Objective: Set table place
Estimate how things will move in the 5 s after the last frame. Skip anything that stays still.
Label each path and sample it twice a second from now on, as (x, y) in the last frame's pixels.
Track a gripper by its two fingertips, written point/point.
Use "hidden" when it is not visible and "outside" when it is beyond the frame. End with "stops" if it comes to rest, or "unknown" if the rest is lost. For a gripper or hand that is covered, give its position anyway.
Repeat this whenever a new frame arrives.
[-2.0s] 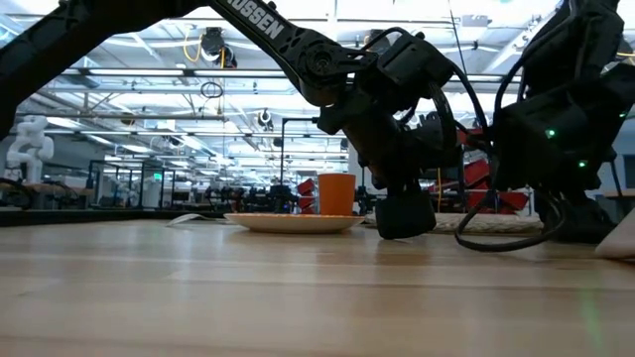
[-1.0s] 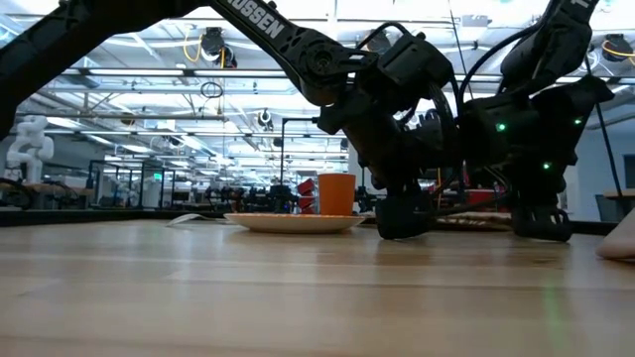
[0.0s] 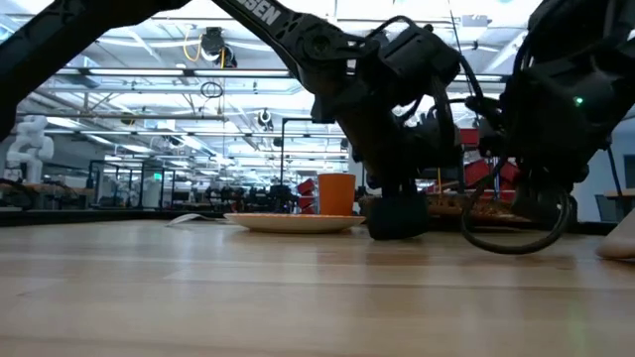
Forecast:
round woven placemat: (461, 207) (464, 188) (444, 167) (428, 154) (414, 148) (400, 141) (387, 127) (376, 108) (364, 99) (336, 95) (309, 90)
orange cup: (336, 197) (336, 197) (336, 197) (332, 197) (325, 197) (318, 196) (313, 196) (308, 194) (298, 197) (284, 201) (271, 204)
robot's left gripper: (421, 204)/(423, 225) (415, 196)/(415, 219) (399, 206)/(397, 230) (377, 208)/(372, 233) (359, 210)/(353, 235) (379, 137)/(377, 162) (309, 22)/(310, 37) (253, 21)/(254, 33) (246, 29)/(247, 44) outside/(226, 5) outside
robot's right gripper: (517, 210)/(517, 210) (506, 171)/(506, 171) (488, 123)/(488, 123) (474, 110)/(474, 110) (469, 104)/(469, 104) (459, 88)/(459, 88) (454, 81)/(454, 81) (424, 23)/(424, 23) outside outside outside

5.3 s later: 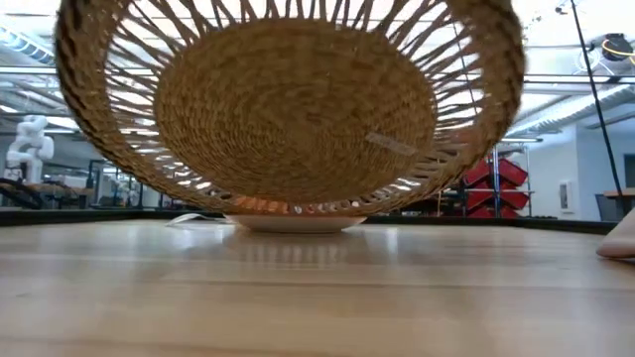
round woven placemat: (292, 87) (302, 84) (292, 100) (292, 139) (284, 157) (294, 270) (294, 270) (294, 270) (294, 270) (294, 270) (304, 270)
robot's left gripper: outside outside outside outside outside outside (214, 40)/(214, 50) (223, 166)/(216, 185) (246, 188)/(237, 203) (239, 208)/(227, 222) (254, 223)/(246, 235)
robot's right gripper: outside outside outside outside outside outside/(473, 13) (391, 134)/(377, 127) (461, 199)/(450, 190) (520, 151)/(509, 152) (511, 139)/(501, 140) (506, 132)/(497, 134)

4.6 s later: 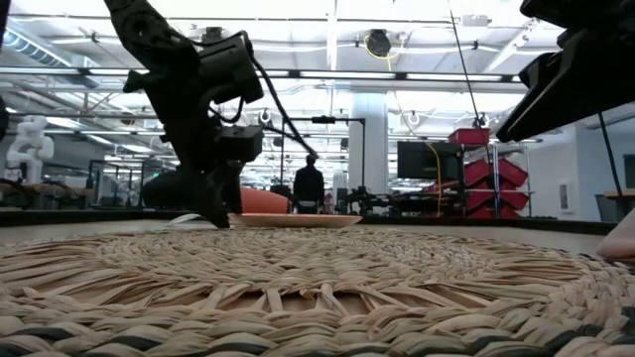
round woven placemat: (294, 270) (307, 270) (320, 271) (324, 275) (318, 281) (317, 283) (317, 283) (324, 281) (343, 277) stops
white plate with orange rim: (295, 222) (298, 219) (299, 215) (301, 206) (308, 180) (301, 146) (288, 118) (291, 121) (327, 153) (335, 156) (338, 179)
robot's left gripper: (238, 218)/(225, 233) (254, 237)/(248, 245) (273, 226)/(273, 226) (275, 206)/(275, 206) (279, 182)/(279, 182) (274, 108)/(274, 108) (208, 102)/(208, 102) (168, 111)/(168, 111) (224, 116)/(224, 116) (228, 147)/(228, 147) (216, 162)/(216, 162)
robot's right gripper: (509, 136)/(499, 138) (506, 131)/(497, 134) (505, 128)/(496, 132) (505, 128)/(496, 132) (502, 127)/(493, 130) (499, 125)/(491, 128) (489, 119)/(482, 122) (479, 121)/(474, 125) stops

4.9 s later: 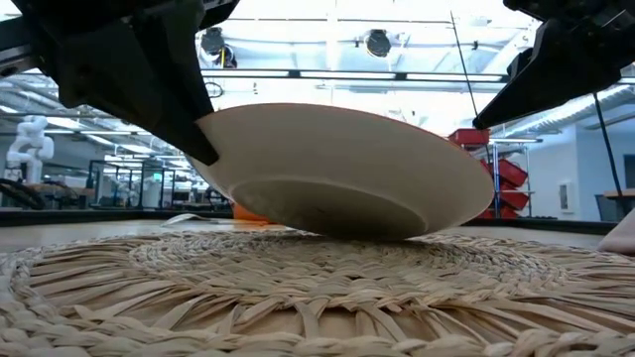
white plate with orange rim: (339, 173) (333, 196) (327, 219) (323, 233) stops
robot's left gripper: (218, 156)/(218, 156) (213, 166)/(194, 176) (214, 169)/(182, 185) (134, 201)/(89, 218) outside outside outside outside outside (215, 126)/(215, 126) (312, 132)/(312, 132)
robot's right gripper: (479, 121)/(475, 125) (479, 121)/(475, 125) (479, 121)/(475, 125) (480, 122)/(475, 125) (478, 119)/(473, 123) (473, 111)/(468, 115) (473, 110)/(468, 115) (473, 110)/(468, 115) (473, 109)/(468, 114) (488, 105)/(481, 112) (543, 171)/(527, 174)

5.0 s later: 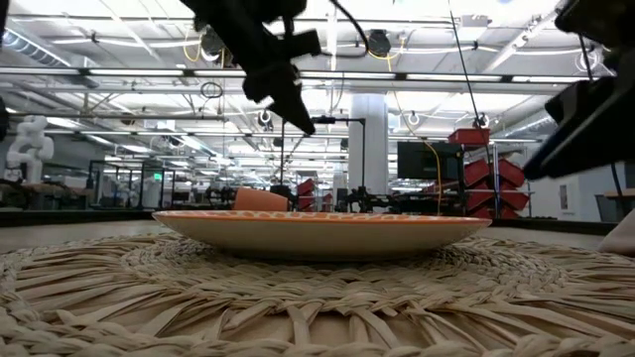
pale pink cloth napkin: (623, 239) (623, 239) (623, 239) (623, 239) (623, 239) (623, 239) (623, 237) (622, 234) (608, 205) (584, 157) (546, 120)
robot's left gripper: (312, 132)/(312, 132) (366, 153)/(366, 153) (381, 189)/(381, 189) (383, 187)/(383, 188) (386, 182)/(387, 183) (387, 104)/(386, 104) (388, 87)/(382, 85) (375, 117)/(367, 115) (374, 111)/(366, 110) outside outside
robot's right gripper: (543, 171)/(527, 174) (544, 196)/(525, 199) (572, 191)/(548, 196) (576, 191)/(551, 196) (575, 170)/(548, 177) outside outside outside outside outside outside

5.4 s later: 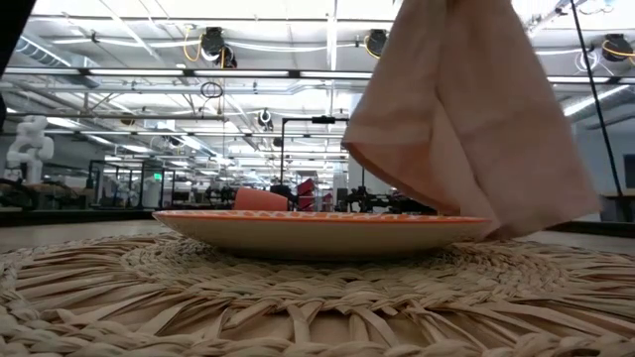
pale pink cloth napkin: (470, 125) (464, 128) (461, 124) (444, 127) (444, 128) (446, 127) (453, 122) (473, 119) (460, 120) (426, 118) (418, 117)
robot's left gripper: outside (438, 21)/(446, 24) (432, 23)/(442, 26) (400, 41)/(409, 45) (397, 36)/(406, 42) (396, 47)/(404, 52) (377, 65)/(377, 65) (317, 6)/(317, 6) (324, 26)/(325, 26) (328, 75)/(342, 70) (340, 91)/(357, 89)

